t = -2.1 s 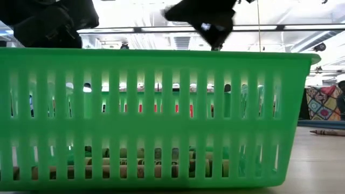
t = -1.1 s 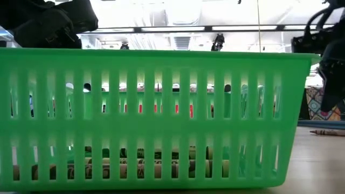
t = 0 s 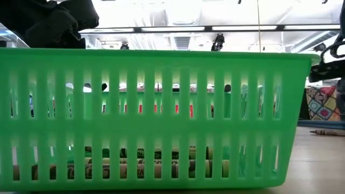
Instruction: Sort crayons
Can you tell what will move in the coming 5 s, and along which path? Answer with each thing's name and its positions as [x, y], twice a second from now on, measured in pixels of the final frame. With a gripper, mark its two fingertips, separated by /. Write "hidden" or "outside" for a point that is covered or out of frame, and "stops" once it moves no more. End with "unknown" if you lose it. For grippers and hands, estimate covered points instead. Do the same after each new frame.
left gripper: [107, 85]/[103, 89] [107, 86]/[104, 89] [108, 86]/[104, 89] [108, 65]/[105, 68] [107, 31]/[106, 34] [108, 20]/[108, 24] [111, 44]/[110, 49] [107, 67]/[105, 71] [101, 83]/[98, 86] [110, 91]/[105, 95] [110, 95]/[106, 98]
right gripper: [344, 131]/[344, 131] [281, 112]/[283, 113] [217, 93]/[221, 95] [200, 66]/[204, 72] [243, 66]/[248, 73] [312, 106]/[319, 109] [336, 128]/[344, 128] [323, 126]/[329, 128] [278, 107]/[282, 109] [196, 86]/[200, 88] [175, 93]/[180, 95]

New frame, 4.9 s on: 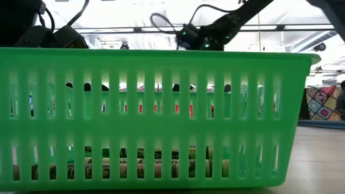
left gripper: [112, 94]/[108, 98] [103, 98]/[99, 101] [101, 103]/[96, 105] [100, 106]/[96, 108] [107, 103]/[103, 106] [125, 91]/[121, 95] [108, 106]/[102, 109] [108, 106]/[102, 109] [103, 108]/[98, 110] [95, 112]/[89, 114] [106, 86]/[100, 91]
right gripper: [174, 94]/[178, 96] [183, 91]/[190, 93] [236, 86]/[245, 88] [302, 88]/[308, 90] [342, 93]/[344, 94] outside outside outside [233, 77]/[237, 79] [189, 84]/[194, 86] [164, 55]/[167, 60]

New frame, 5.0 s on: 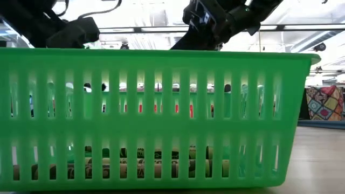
gray-wrapped crayon: hidden hidden hidden hidden [139, 52] [143, 40] [150, 30] [160, 33] hidden hidden hidden
left gripper: [106, 86]/[100, 91] [59, 97]/[52, 99] [42, 118]/[33, 120] [42, 117]/[36, 119] [103, 74]/[100, 77] [145, 35]/[143, 40] [153, 22]/[151, 28] [163, 26]/[162, 31] [164, 38]/[162, 45] [156, 41]/[152, 52] [114, 66]/[108, 74]
right gripper: [164, 55]/[167, 60] [165, 18]/[166, 31] [167, 22]/[167, 32] [170, 43]/[174, 51] [167, 55]/[172, 63] [158, 45]/[161, 55] [153, 38]/[155, 47] [153, 43]/[155, 51] [165, 63]/[168, 68] [190, 92]/[194, 94] [194, 94]/[201, 96]

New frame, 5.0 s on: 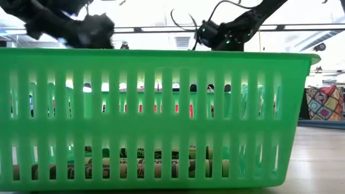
brown crayon: hidden hidden hidden hidden hidden hidden hidden hidden [128, 41] [134, 47] hidden
left gripper: [114, 66]/[108, 74] [45, 110]/[34, 113] [38, 122]/[28, 124] [30, 129]/[20, 130] [23, 131]/[17, 132] [23, 130]/[18, 131] [51, 106]/[47, 108] [111, 61]/[107, 65] [130, 31]/[129, 37] [136, 37]/[135, 43] [132, 37]/[131, 44]
right gripper: [194, 94]/[201, 96] [197, 77]/[204, 81] [198, 76]/[205, 81] [198, 75]/[205, 80] [198, 75]/[205, 80] [198, 75]/[204, 80] [191, 72]/[197, 78] [163, 57]/[168, 65] [139, 48]/[142, 58] [130, 50]/[133, 56] [154, 85]/[158, 87]

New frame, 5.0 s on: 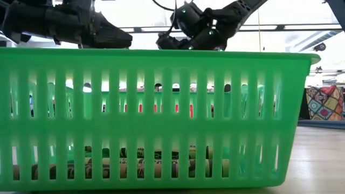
left gripper: [132, 37]/[131, 44] [124, 49]/[120, 58] [97, 67]/[90, 75] [44, 92]/[34, 97] [14, 117]/[5, 120] outside outside outside [5, 125]/[1, 127] [25, 109]/[20, 112] [80, 69]/[76, 73]
right gripper: [154, 85]/[158, 87] [173, 93]/[179, 96] [182, 92]/[189, 95] [176, 75]/[183, 80] [176, 62]/[182, 69] [177, 58]/[183, 66] [177, 59]/[183, 67] [177, 59]/[182, 66] [176, 58]/[181, 66] [174, 56]/[180, 64] [158, 38]/[160, 48]

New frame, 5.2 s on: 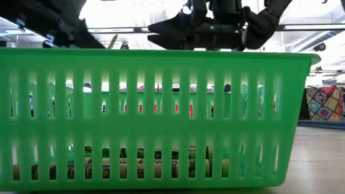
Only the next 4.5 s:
yellow-green crayon: [109, 48] [129, 41] [132, 45] hidden hidden hidden hidden hidden hidden hidden
left gripper: [108, 50]/[105, 54] [130, 43]/[127, 48] [133, 45]/[129, 54] [133, 43]/[128, 58] [130, 47]/[125, 63] outside outside outside outside outside
right gripper: [148, 27]/[147, 38] [134, 32]/[134, 45] [130, 35]/[132, 46] [139, 54]/[142, 58] [168, 81]/[172, 83] [188, 84]/[192, 86] [208, 86]/[212, 88] [229, 84]/[234, 86] [235, 80]/[241, 83] [235, 77]/[241, 80]

